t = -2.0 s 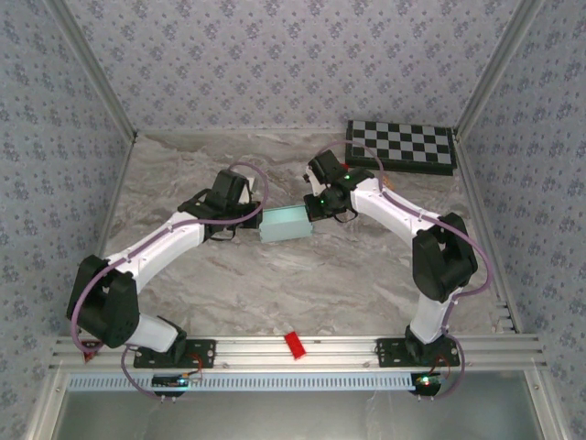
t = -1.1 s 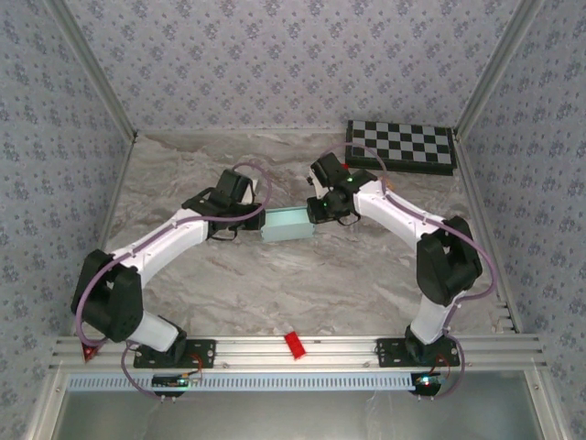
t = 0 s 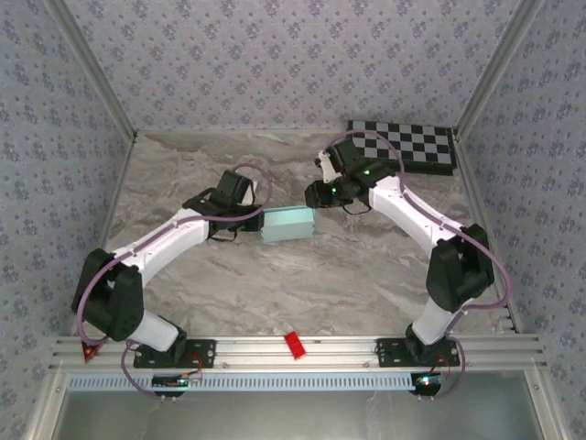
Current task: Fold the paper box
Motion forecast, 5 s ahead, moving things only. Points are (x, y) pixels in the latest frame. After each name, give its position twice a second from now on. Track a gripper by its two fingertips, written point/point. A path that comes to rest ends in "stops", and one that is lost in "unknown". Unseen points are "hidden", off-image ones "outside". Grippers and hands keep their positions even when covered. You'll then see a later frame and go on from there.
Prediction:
robot's left gripper: (257, 220)/(260, 220) (257, 220)/(259, 220) (257, 220)/(259, 220) (255, 214)/(265, 215) (247, 212)/(262, 210) (250, 214)/(263, 212) (251, 220)/(262, 219) (252, 223)/(262, 221) (253, 223)/(262, 221) (247, 210)/(265, 208) (257, 193)/(281, 207)
robot's right gripper: (310, 200)/(321, 199) (306, 203)/(317, 202) (306, 207)/(317, 206) (306, 210)/(317, 210) (306, 210)/(317, 210) (306, 211)/(317, 210) (307, 216)/(317, 216) (308, 218)/(318, 217) (308, 218)/(318, 217) (310, 211)/(324, 209) (335, 224)/(350, 222)

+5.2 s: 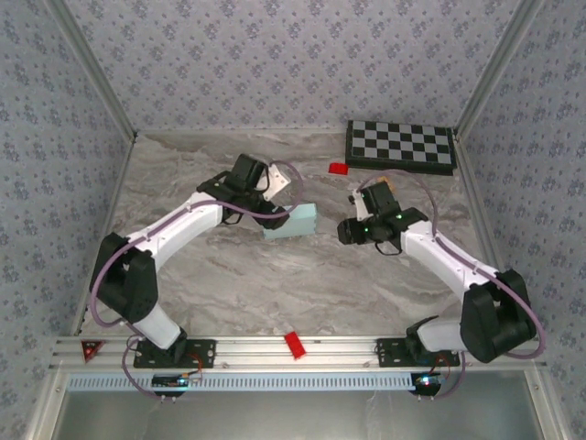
light blue paper box: (289, 221) (289, 221) (290, 220) (286, 214) stops
robot's left gripper: (263, 195)/(282, 215) (278, 206)/(285, 230) (285, 211)/(287, 223) (277, 205)/(280, 218) (273, 201)/(276, 214) (278, 207)/(281, 223) (278, 205)/(283, 229) (278, 200)/(288, 229) (237, 186)/(264, 206) (172, 200)/(208, 202) (152, 223)/(186, 219)
robot's right gripper: (343, 233)/(358, 231) (349, 235)/(364, 234) (350, 236)/(365, 235) (350, 236)/(366, 235) (351, 237)/(366, 236) (352, 236)/(367, 236) (352, 237)/(367, 237) (353, 238)/(368, 238) (371, 231)/(387, 232) (399, 222)/(415, 226) (411, 218)/(427, 222)

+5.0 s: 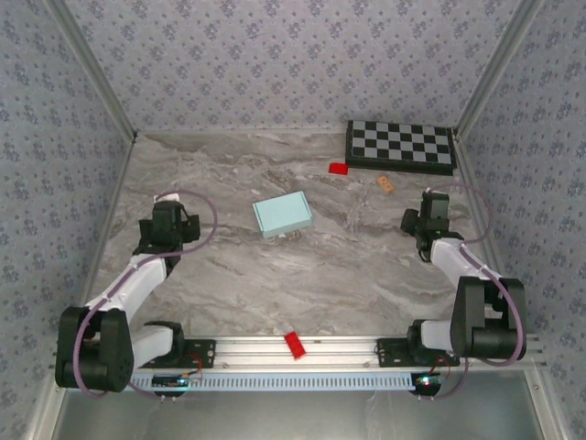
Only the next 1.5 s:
robot's left gripper: (152, 223)/(187, 220) (167, 219)/(199, 218) (170, 210)/(201, 209) (169, 214)/(199, 211)
robot's right gripper: (411, 217)/(427, 222) (402, 211)/(420, 214) (397, 209)/(416, 210) (389, 209)/(420, 210)

